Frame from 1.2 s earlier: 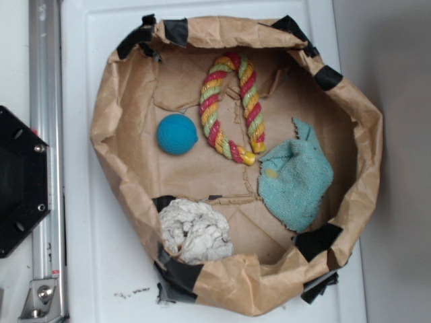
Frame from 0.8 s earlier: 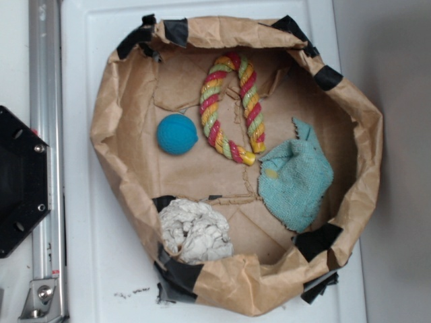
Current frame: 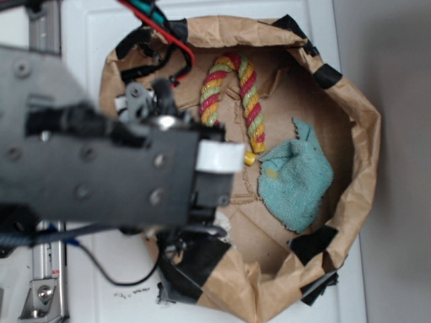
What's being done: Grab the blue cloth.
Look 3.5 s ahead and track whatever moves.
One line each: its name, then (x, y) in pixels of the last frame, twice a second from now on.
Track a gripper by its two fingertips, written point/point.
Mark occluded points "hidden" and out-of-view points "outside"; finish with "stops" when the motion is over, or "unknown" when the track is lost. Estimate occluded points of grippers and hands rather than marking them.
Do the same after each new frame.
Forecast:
blue cloth: (296, 179) (296, 179) (296, 179) (296, 179) (296, 179) (287, 182) (278, 186) (271, 188)
crumpled white paper: (195, 231) (203, 234) stops
black robot gripper: (165, 138)/(182, 215) (215, 141)/(224, 217) (268, 121)/(271, 200) (292, 132)/(291, 206) (298, 145)/(296, 205) (284, 151)/(283, 196) (270, 158)/(269, 186) (259, 164)/(258, 178)

